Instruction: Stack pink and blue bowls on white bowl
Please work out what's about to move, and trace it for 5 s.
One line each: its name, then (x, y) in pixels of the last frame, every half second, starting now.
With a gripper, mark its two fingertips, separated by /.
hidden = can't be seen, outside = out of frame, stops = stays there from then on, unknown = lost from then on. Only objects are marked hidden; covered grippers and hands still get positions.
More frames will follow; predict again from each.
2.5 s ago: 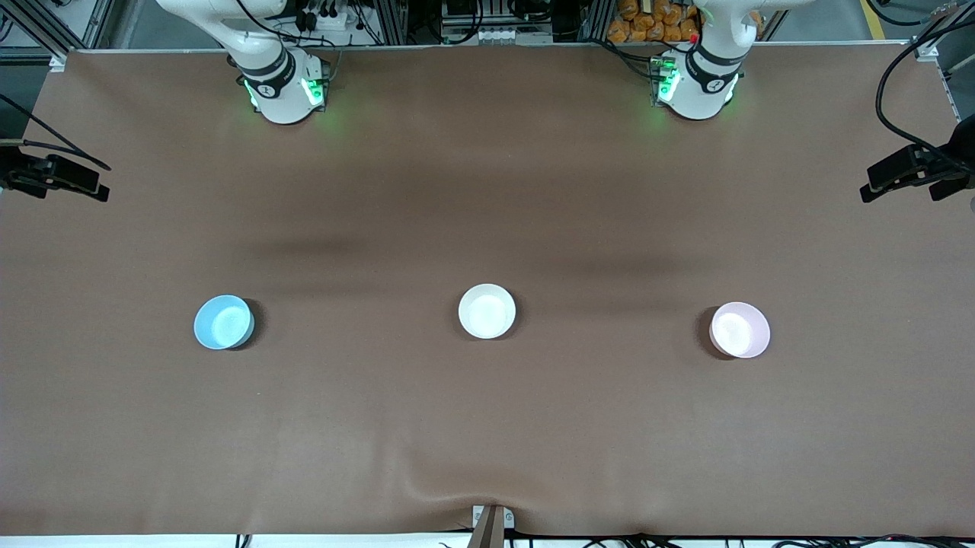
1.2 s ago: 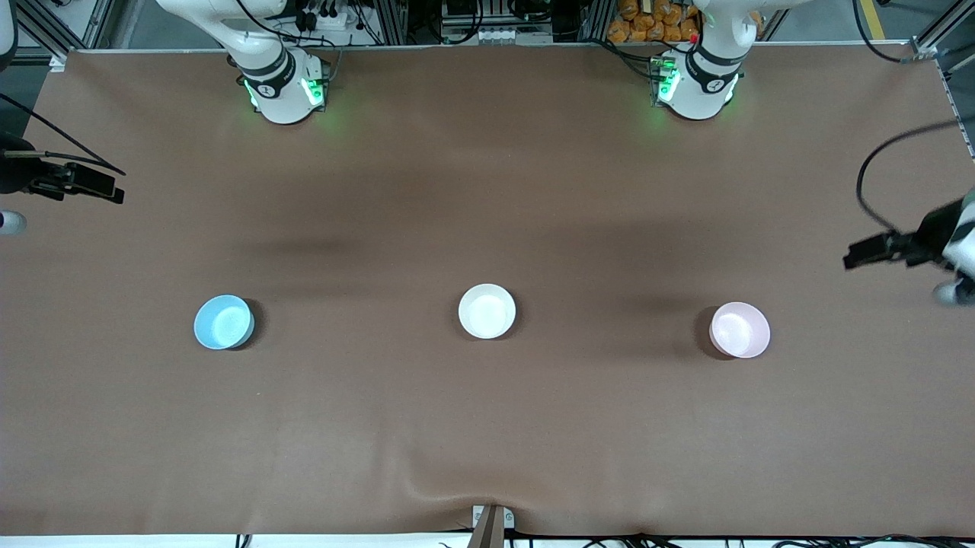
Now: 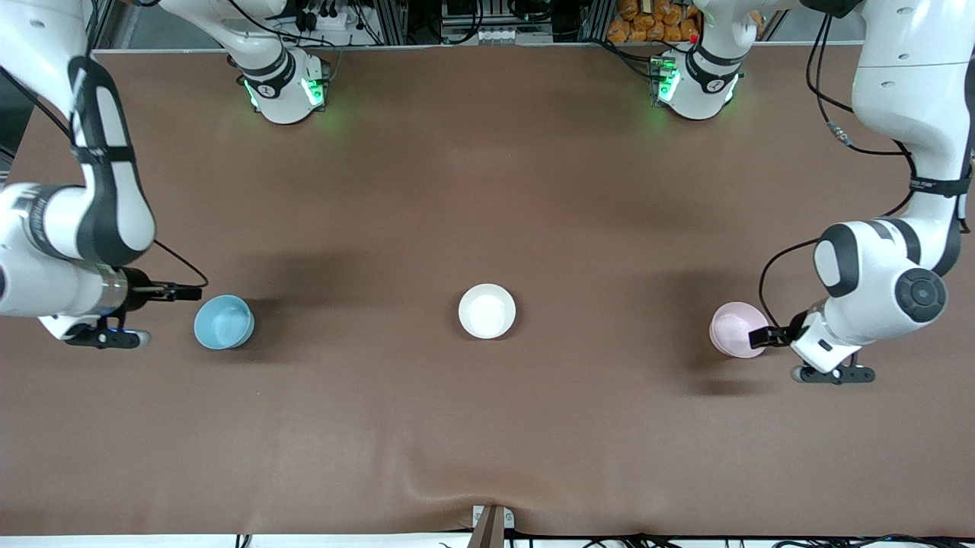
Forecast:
pink bowl: (740, 330) (740, 330) (740, 330) (734, 335) (695, 343) (613, 330) (558, 312) (511, 300) (491, 307) stops
blue bowl: (224, 323) (224, 323) (224, 323) (224, 323) (225, 322) (234, 316) (242, 313) (255, 307) (260, 305) (282, 302) (340, 292)
robot's left gripper: (755, 345)/(796, 345) (758, 334)/(783, 336) (765, 334)/(770, 334) (763, 338)/(764, 338) (726, 344)/(727, 344) (642, 328)/(643, 328) (578, 303)/(579, 303) (538, 298)/(539, 298) (517, 305)/(518, 305) stops
robot's right gripper: (155, 292)/(198, 294) (173, 309)/(215, 308) (179, 316)/(220, 311) (186, 323)/(226, 318) (193, 323)/(223, 319) (211, 322)/(212, 322) (211, 323)/(213, 323) (229, 312)/(231, 311) (232, 310)/(233, 310) (249, 307)/(251, 307) (313, 289)/(315, 289)

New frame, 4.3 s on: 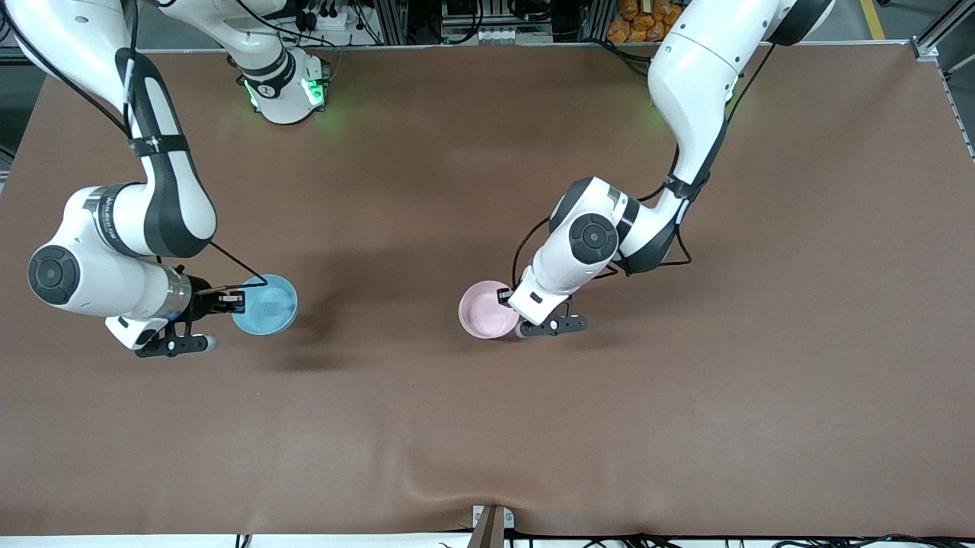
blue bowl: (265, 304) (318, 296) (369, 286) (381, 283) (393, 281) (399, 280) (417, 283) (451, 289) (470, 299) (481, 307) (484, 309)
robot's left gripper: (516, 307)/(517, 307) (513, 308)/(514, 307) (504, 312)/(522, 310) (529, 327)/(573, 321) (634, 335)/(685, 331) (730, 339)/(784, 340) (777, 269)/(839, 271) (826, 191)/(896, 189) (852, 192)/(923, 192) (863, 195)/(933, 195) (860, 196)/(929, 195)
robot's right gripper: (239, 308)/(241, 308) (292, 296)/(293, 296) (361, 271)/(362, 271) (374, 266)/(375, 267) (376, 270)/(377, 270) (375, 271)/(376, 271) (383, 269)/(385, 270) (425, 273)/(426, 274) (458, 288)/(459, 288) (458, 295)/(460, 295) (463, 296)/(465, 297)

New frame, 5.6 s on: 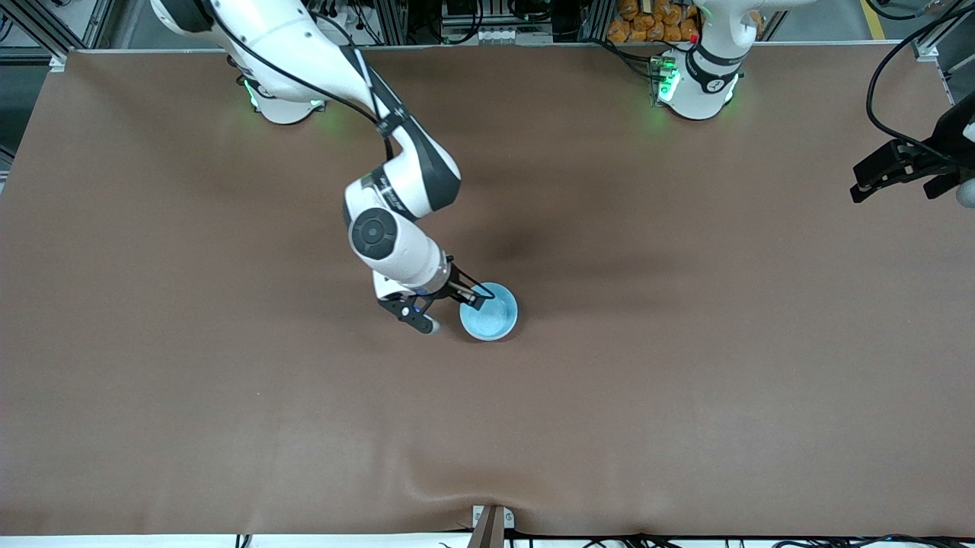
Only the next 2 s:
robot's right gripper: (451, 289)/(476, 303) (354, 291)/(392, 311) (261, 265)/(298, 283) (151, 234)/(198, 243) (70, 207)/(128, 212)

